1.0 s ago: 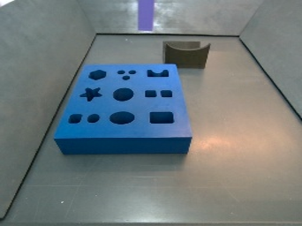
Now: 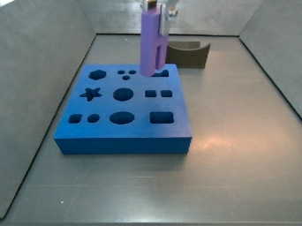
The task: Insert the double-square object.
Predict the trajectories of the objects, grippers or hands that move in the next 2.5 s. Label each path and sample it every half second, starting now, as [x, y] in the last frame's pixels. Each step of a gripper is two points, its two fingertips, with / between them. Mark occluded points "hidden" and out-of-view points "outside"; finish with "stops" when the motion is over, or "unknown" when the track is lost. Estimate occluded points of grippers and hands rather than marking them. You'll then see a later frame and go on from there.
purple double-square peg: [154, 41] [156, 60] [156, 67] [160, 70] [163, 82] [164, 94]
robot gripper: [164, 34]/[148, 31] [164, 57]/[153, 52] [160, 66]/[156, 61] [163, 69]/[161, 64] [166, 81]/[164, 76] [167, 93]/[166, 87]

